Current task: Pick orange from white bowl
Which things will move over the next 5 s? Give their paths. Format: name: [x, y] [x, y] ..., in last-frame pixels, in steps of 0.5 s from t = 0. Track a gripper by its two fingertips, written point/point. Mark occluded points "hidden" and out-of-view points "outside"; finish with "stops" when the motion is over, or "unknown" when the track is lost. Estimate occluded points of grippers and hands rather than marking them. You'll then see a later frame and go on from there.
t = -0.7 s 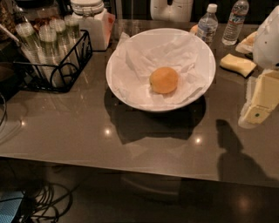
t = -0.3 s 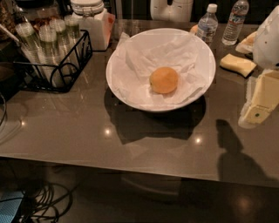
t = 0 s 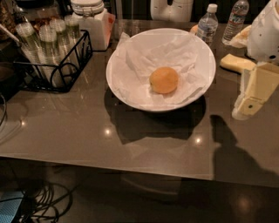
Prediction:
robot gripper: [237, 117]/[230, 43] [215, 91]/[204, 29] [206, 79]/[196, 21] [190, 84]/[177, 38] [180, 85]/[170, 47] [175, 84]/[168, 52] [170, 86]/[164, 56] [166, 87]/[161, 59] [163, 89]/[158, 64] [162, 91]/[156, 68] [161, 92]/[157, 71]

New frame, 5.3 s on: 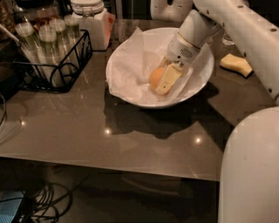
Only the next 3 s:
orange: [163, 81] [164, 80] [166, 78] [167, 74] [176, 71] [188, 69] [200, 68]
robot gripper: [160, 92]/[157, 72] [161, 92]/[158, 72] [162, 91]/[160, 70] [164, 87]/[161, 64] [171, 87]/[169, 59] [181, 88]/[180, 55] [191, 89]/[191, 51]

